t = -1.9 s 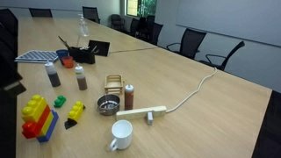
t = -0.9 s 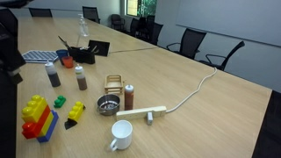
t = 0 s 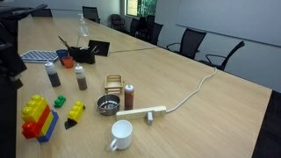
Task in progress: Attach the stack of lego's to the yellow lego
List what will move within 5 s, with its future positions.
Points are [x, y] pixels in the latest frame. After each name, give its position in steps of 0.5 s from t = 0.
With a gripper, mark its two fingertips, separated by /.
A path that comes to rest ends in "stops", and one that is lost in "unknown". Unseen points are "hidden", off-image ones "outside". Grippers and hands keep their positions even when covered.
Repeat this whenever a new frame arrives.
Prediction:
gripper: [16, 88]/outside [24, 100]/outside [27, 102]/outside [36, 106]/[2, 110] [44, 108]/[13, 111] [44, 112]/[13, 116] [47, 114]/[17, 119] [42, 118]/[26, 121] [40, 119]/[28, 121] stops

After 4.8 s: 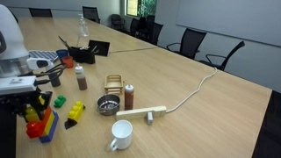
multicolored lego stack: [42, 119] [41, 115] [40, 110] [42, 99] [50, 89] [57, 89] [60, 93] [61, 97] [65, 98] [66, 99] [66, 101]
gripper: [41, 119]/[30, 121] [39, 117]/[27, 119] [38, 113]/[26, 115] [42, 98]/[30, 100] [47, 91]/[36, 92] [58, 88]/[48, 89] [57, 97]/[47, 98] [59, 98]/[49, 98] [64, 98]/[55, 99] [63, 101]/[53, 101] [64, 102]/[55, 102]

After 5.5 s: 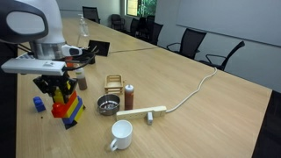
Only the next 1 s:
gripper: [66, 103]/[57, 103] [71, 98]/[49, 97] [59, 84]/[32, 83]

